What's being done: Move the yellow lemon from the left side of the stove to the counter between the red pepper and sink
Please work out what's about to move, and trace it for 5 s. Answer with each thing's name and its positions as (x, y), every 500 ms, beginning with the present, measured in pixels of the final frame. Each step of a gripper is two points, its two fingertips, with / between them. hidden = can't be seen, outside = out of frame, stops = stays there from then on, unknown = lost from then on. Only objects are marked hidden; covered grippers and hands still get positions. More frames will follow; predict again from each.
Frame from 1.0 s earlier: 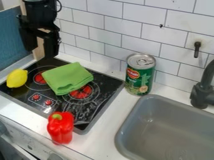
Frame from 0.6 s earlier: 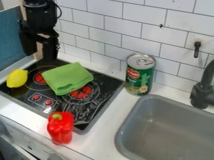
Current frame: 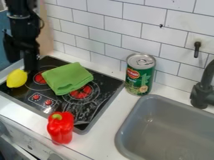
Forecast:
yellow lemon: (17, 78) (17, 78) (17, 78) (17, 79) (23, 74) (41, 61) (87, 73) (116, 95) (112, 108) (103, 123) (99, 127)
black robot gripper: (13, 61)/(30, 71) (3, 60)/(16, 69) (4, 69)/(17, 77) (9, 78)/(22, 86) (18, 75)/(28, 82) (37, 63)/(48, 69) (81, 75)/(93, 83) (107, 97)/(123, 107) (103, 111)/(119, 121) (94, 125)/(110, 136) (89, 127)/(106, 140)

